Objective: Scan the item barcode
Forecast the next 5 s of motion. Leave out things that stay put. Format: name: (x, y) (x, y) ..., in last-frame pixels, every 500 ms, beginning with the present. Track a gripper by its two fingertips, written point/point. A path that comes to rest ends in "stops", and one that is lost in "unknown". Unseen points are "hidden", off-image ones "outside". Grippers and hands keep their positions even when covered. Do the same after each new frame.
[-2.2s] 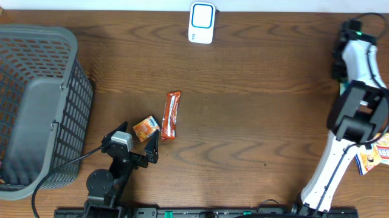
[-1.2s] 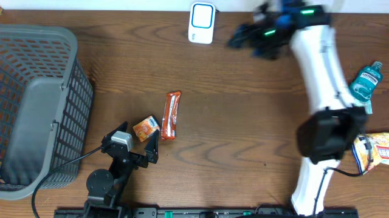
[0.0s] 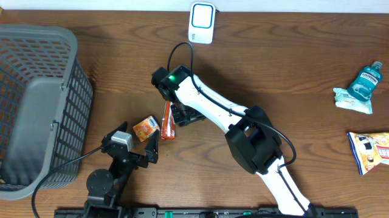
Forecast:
red candy bar: (171, 115) (168, 115) (163, 115) (162, 115) (163, 116) (174, 121) (217, 109) (219, 108) (219, 108) (220, 107) (225, 105)
robot's right gripper: (188, 122)/(201, 118) (169, 122)/(190, 118) (162, 121)/(184, 119) (156, 117)/(178, 116) (157, 118)/(175, 118) (175, 124)/(175, 124) (214, 109)/(222, 106) (203, 85)/(232, 84) (206, 82)/(228, 79) (205, 96)/(218, 90) (217, 96)/(217, 96)

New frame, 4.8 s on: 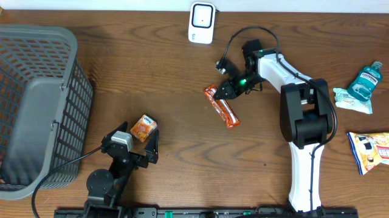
red candy bar: (222, 107) (229, 104) (239, 97) (215, 101) (249, 82) (253, 82) hidden (265, 75) (261, 79) (253, 84) (217, 101)
robot's right gripper: (216, 97)/(217, 96) (226, 92)/(226, 92) (240, 81)/(240, 81) (211, 91)/(211, 91) (240, 78)/(240, 78) (211, 103)/(225, 95) (259, 91)/(272, 87) (269, 94)/(269, 94) (266, 73)/(266, 73) (277, 88)/(277, 88) (229, 109)/(229, 109)

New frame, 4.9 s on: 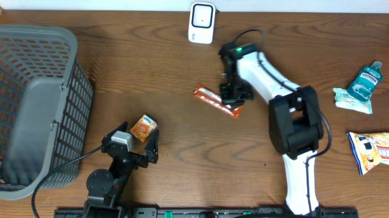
red candy bar: (218, 101) (212, 103) (213, 104) hidden hidden (208, 118) (194, 136) (194, 136) (193, 135) (195, 125) (204, 114)
robot's right gripper: (235, 106)/(235, 106) (205, 96)/(226, 92) (209, 103)/(220, 96) (208, 109)/(222, 99) (217, 102)/(218, 100) (207, 120)/(207, 120) (203, 130)/(207, 127) (182, 141)/(195, 126) (195, 141)/(196, 139) (195, 121)/(195, 121) (207, 117)/(207, 117)

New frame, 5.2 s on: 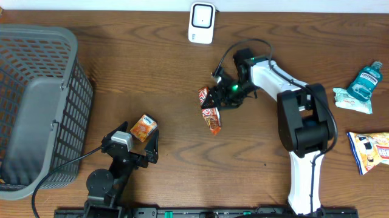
red candy bar: (210, 111) (211, 111) (215, 111) (215, 111) (204, 113) (195, 110) (192, 102) (187, 84) (187, 87) (197, 62) (204, 39)
robot's right gripper: (203, 106)/(217, 107) (200, 116)/(225, 107) (210, 113)/(224, 106) (216, 120)/(216, 120) (204, 123)/(204, 123) (195, 119)/(195, 119) (193, 112)/(193, 112) (188, 92)/(188, 92) (189, 94)/(189, 94) (196, 65)/(196, 65) (206, 39)/(206, 39)

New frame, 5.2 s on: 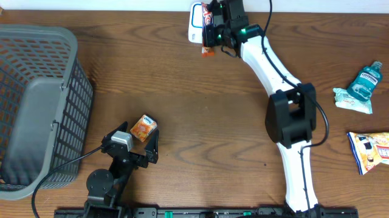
red candy bar: (207, 30) (205, 34) (268, 54) (331, 74) hidden (344, 78) stops
small orange tissue pack: (144, 128) (144, 128) (144, 128) (144, 128) (144, 128) (144, 128) (144, 128) (157, 124) (174, 119) (186, 122) (193, 139)
robot's right gripper: (204, 32)/(204, 32) (204, 37)/(204, 37) (242, 46)/(242, 46) (339, 72)/(339, 72) (289, 46)/(308, 62) (172, 92)/(185, 83) (145, 130)/(152, 116) (146, 126)/(148, 123) (171, 118)/(171, 118) (193, 120)/(193, 120) (198, 114)/(198, 114)

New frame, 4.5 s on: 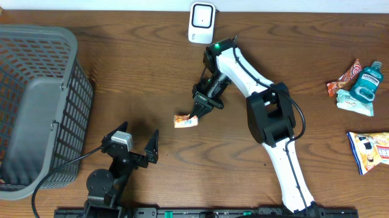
small orange tissue pack: (186, 121) (193, 138) (198, 153) (197, 161) (195, 145) (201, 80) (201, 31) (203, 11) (241, 8) (306, 46) (329, 77)
robot's right gripper: (193, 120)/(193, 120) (197, 112)/(197, 112) (207, 151)/(207, 151) (204, 158)/(204, 158) (200, 145)/(200, 145) (211, 79)/(211, 79) (214, 19)/(214, 19) (205, 5)/(205, 5) (226, 14)/(226, 14) (360, 47)/(360, 47) (327, 72)/(352, 88)

